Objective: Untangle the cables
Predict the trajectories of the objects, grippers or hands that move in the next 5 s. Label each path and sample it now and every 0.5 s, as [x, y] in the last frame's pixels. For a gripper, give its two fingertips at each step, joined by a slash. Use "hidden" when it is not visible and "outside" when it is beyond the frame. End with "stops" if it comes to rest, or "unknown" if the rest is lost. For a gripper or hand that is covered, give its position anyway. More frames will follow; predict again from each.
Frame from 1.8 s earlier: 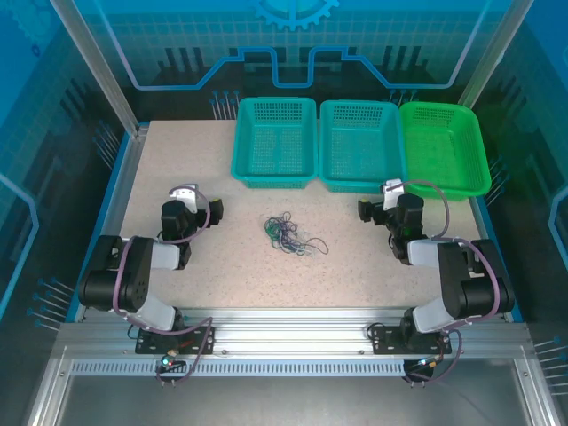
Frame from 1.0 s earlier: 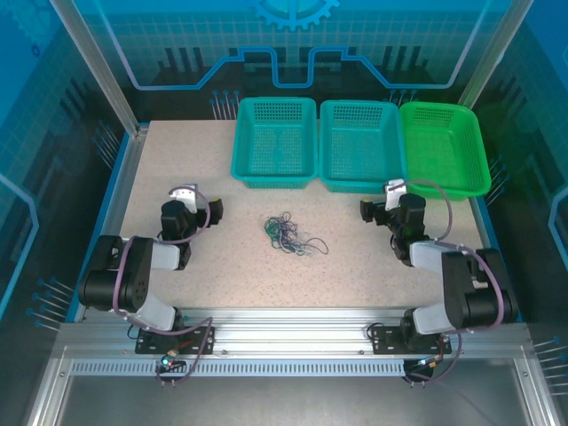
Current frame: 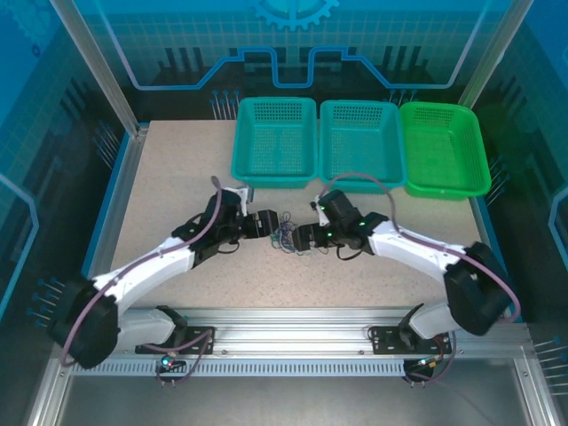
white cable: [286, 233] [286, 233] [286, 233] [281, 229] [272, 220] [265, 220] [257, 222] [248, 235] [253, 255] [246, 251] [242, 248]
white cable: [296, 241] [296, 241] [296, 241] [306, 240] [314, 235] hidden hidden hidden [341, 226] stops
white cable: [293, 238] [293, 238] [293, 238] [304, 236] [313, 233] hidden hidden hidden [340, 222] stops
purple cable: [286, 231] [286, 231] [286, 231] [299, 231] [312, 228] hidden hidden [343, 227] [338, 220] stops
purple cable: [300, 240] [300, 240] [300, 240] [308, 238] [315, 233] hidden hidden [344, 231] [340, 225] stops
green cable: [277, 233] [277, 233] [277, 233] [290, 233] [299, 231] hidden hidden [343, 222] [340, 210] stops
robot's left gripper: [255, 221]/[275, 218] [257, 225]/[269, 221] [254, 227]/[263, 222] [254, 224]/[254, 224] [235, 219]/[236, 218] [244, 222]/[244, 222] [219, 217]/[220, 216] [236, 226]/[238, 225] [245, 206]/[263, 214] [264, 213]/[287, 230] [210, 226]/[237, 218]
robot's right gripper: [297, 239]/[324, 234] [279, 240]/[299, 234] [284, 242]/[294, 238] [300, 238]/[302, 238] [341, 239]/[351, 240] [281, 215]/[303, 208] [319, 230]/[320, 230] [340, 225]/[341, 225] [336, 207]/[337, 206] [334, 210]/[335, 209] [336, 212]/[337, 211]

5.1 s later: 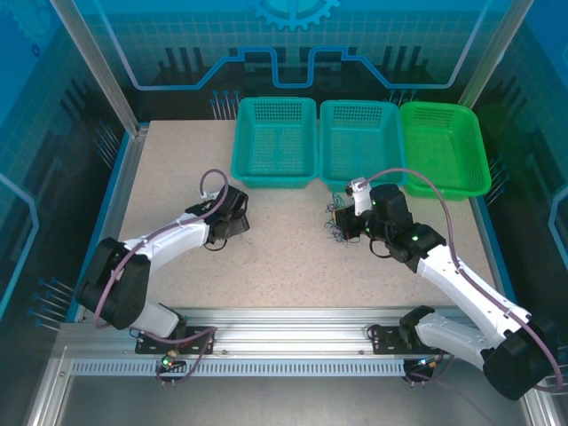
white cable: [241, 248] [241, 248] [241, 248] [245, 233] [255, 142] [273, 152] [280, 155] stops
white cable: [341, 229] [341, 229] [342, 229] [343, 232] [344, 234] [344, 238] [340, 239] [334, 237] [327, 236] stops
robot's left gripper: [216, 229]/[238, 222] [238, 217]/[239, 217] [229, 241]/[246, 225] [249, 205]/[249, 205] [257, 114]/[257, 114] [274, 119]/[279, 118] [267, 122]/[285, 126] [291, 215]/[303, 236] [297, 224]/[311, 238] [310, 228]/[317, 232] [320, 224]/[322, 226]
robot's right gripper: [336, 212]/[337, 212] [337, 212]/[338, 211] [337, 212]/[338, 211] [341, 211]/[342, 211] [340, 211]/[341, 211] [343, 212]/[344, 212] [340, 214]/[341, 213] [335, 202]/[336, 202] [335, 198]/[335, 198] stops

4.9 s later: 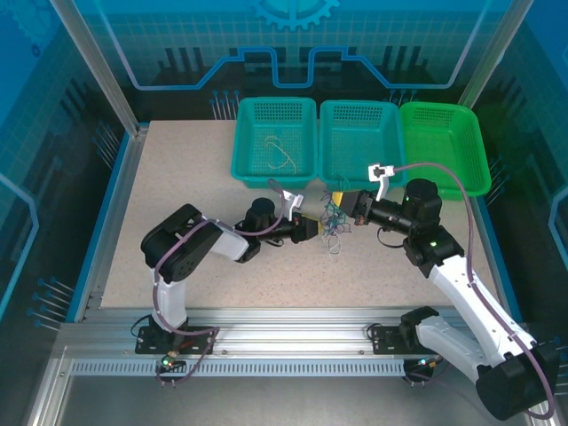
white cable: [331, 234] [327, 227] [307, 220] [278, 213] [271, 188] [273, 160] [275, 152] stops
white cable: [334, 223] [342, 220] [368, 222] [387, 237] [376, 249] [375, 249] [374, 248] [366, 241] [356, 229] [355, 225] [354, 224]
purple cable: [335, 218] [341, 216] [364, 221] [384, 238] [373, 248] [374, 248] [374, 246] [366, 239] [358, 226] [360, 219] [361, 217]
purple cable: [335, 223] [335, 222] [353, 227] [372, 241] [365, 250] [365, 250] [365, 249] [357, 243] [348, 231] [352, 224] [354, 221]
green cable: [338, 200] [354, 204] [386, 209] [402, 226] [384, 239] [385, 238] [385, 236] [377, 228] [368, 214] [370, 207] [371, 205]
robot's left gripper: [320, 223]/[323, 225] [322, 227]/[322, 227] [259, 203]/[260, 203] [226, 205]/[227, 205] [238, 143]/[238, 143] [262, 91]/[262, 91] [260, 126]/[275, 125] [271, 143]/[287, 147] [313, 221]/[323, 233] [330, 221]/[338, 231] [329, 210]/[339, 223]
robot's right gripper: [335, 194]/[335, 194] [338, 193]/[338, 193] [419, 193]/[420, 193] [404, 214]/[404, 215] [379, 232]/[380, 233] [382, 230]/[383, 231] [383, 231]/[383, 231] [376, 220]/[377, 220] [373, 197]/[374, 197] [375, 188]/[376, 188] [375, 188]/[376, 189]

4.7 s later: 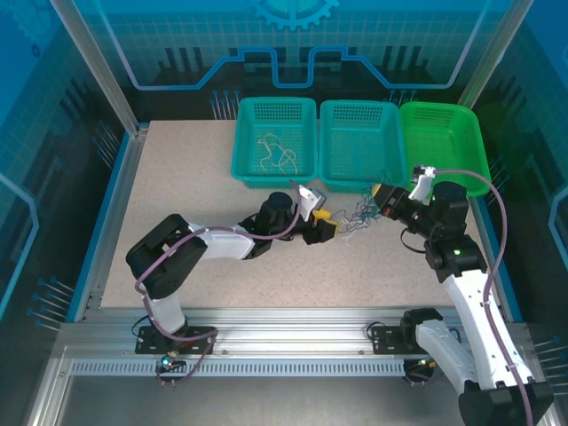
white cable: [355, 224] [353, 224] [350, 225] [340, 218] [320, 200] [299, 182] [295, 172] [291, 162] stops
purple cable: [360, 217] [361, 217] [361, 218] [361, 223] [359, 233] [358, 244] [359, 244] [360, 243] [335, 238] [318, 240] [316, 240]
purple cable: [353, 221] [355, 221] [356, 221] [357, 225] [357, 236] [358, 246] [360, 247] [362, 248] [339, 246] [318, 248] [317, 247]
green cable: [371, 204] [372, 206] [372, 208] [371, 216] [367, 233] [363, 251] [363, 249] [362, 247] [339, 225] [322, 225] [318, 225]
robot's left gripper: [329, 215]/[338, 226] [339, 214]/[348, 229] [345, 217]/[345, 217] [314, 207]/[314, 207] [273, 190]/[273, 191] [287, 171]/[287, 171] [278, 129]/[279, 129] [267, 141]/[275, 140] [295, 179]/[300, 183] [310, 217]/[314, 223] [317, 220]/[318, 222]
robot's right gripper: [375, 188]/[376, 188] [375, 188]/[376, 189] [375, 189]/[376, 190] [409, 192]/[410, 193] [416, 214]/[417, 215] [361, 247]/[362, 248] [356, 245]/[357, 246] [360, 242]/[361, 242] [339, 222]/[340, 222] [321, 220]/[322, 220] [315, 220]/[315, 220]

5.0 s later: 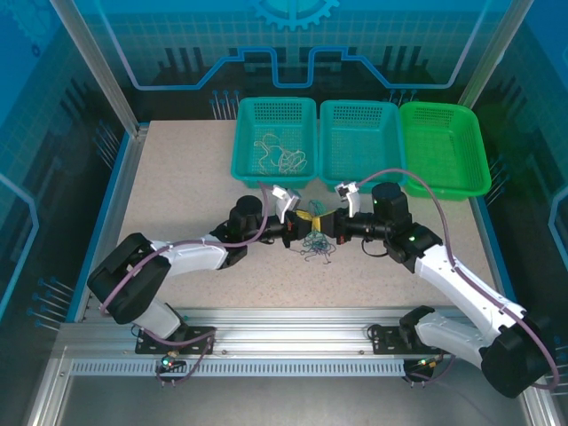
purple cable: [316, 240] [314, 228] [313, 215] [306, 219] [297, 224] [295, 224] [290, 218] [279, 230] [269, 235] [265, 228] [271, 211]
purple cable: [317, 247] [323, 241] [329, 236] [325, 241] [308, 249] [310, 251] [334, 248] [345, 248] [343, 249] [342, 249] [346, 246]
green cable: [318, 225] [334, 223] [350, 222] [349, 233] [332, 242] [325, 246] [353, 248] [365, 248] [366, 248] stops
robot's left gripper: [317, 220]/[318, 222] [308, 212]/[308, 212] [283, 203]/[284, 203] [267, 205]/[267, 205] [273, 207]/[274, 207] [273, 207]/[273, 207] [216, 206]/[217, 206] [213, 211]/[214, 211] [225, 212]/[225, 212] [224, 212]/[225, 212] [232, 211]/[236, 211]
robot's right gripper: [315, 220]/[315, 220] [321, 216]/[322, 216] [346, 215]/[347, 216] [355, 227]/[355, 228] [331, 228]/[343, 227] [304, 224]/[324, 220] [347, 231]/[366, 233] [349, 226]/[368, 228] [297, 234]/[314, 217] [288, 259]/[292, 254] [296, 208]/[296, 208]

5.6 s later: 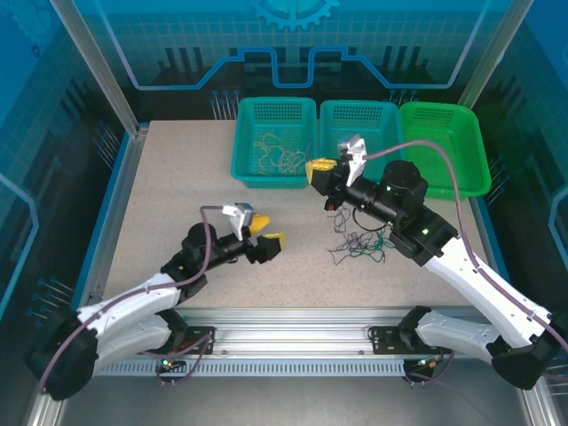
purple cable: [319, 180] [324, 181] [351, 173] [364, 155] [373, 148] [435, 129] [386, 118] [352, 126] [345, 158] [357, 167] [358, 167]
robot's left gripper: [269, 219]/[284, 234] [328, 211]/[343, 225] [281, 209]/[294, 207] [316, 209]/[335, 222] [351, 197]/[366, 208] [328, 216]/[328, 216] [303, 202]/[327, 211] [268, 200]/[293, 212] [253, 210]/[279, 220] [264, 209]/[289, 219] [291, 213]/[314, 215]
robot's right gripper: [309, 165]/[309, 165] [310, 160]/[310, 160] [363, 126]/[363, 126] [364, 109]/[364, 109] [369, 112]/[370, 112] [425, 78]/[425, 78] [390, 39]/[391, 39] [344, 73]/[344, 73] [350, 123]/[352, 125] [359, 140]/[377, 149] [343, 209]/[362, 212]

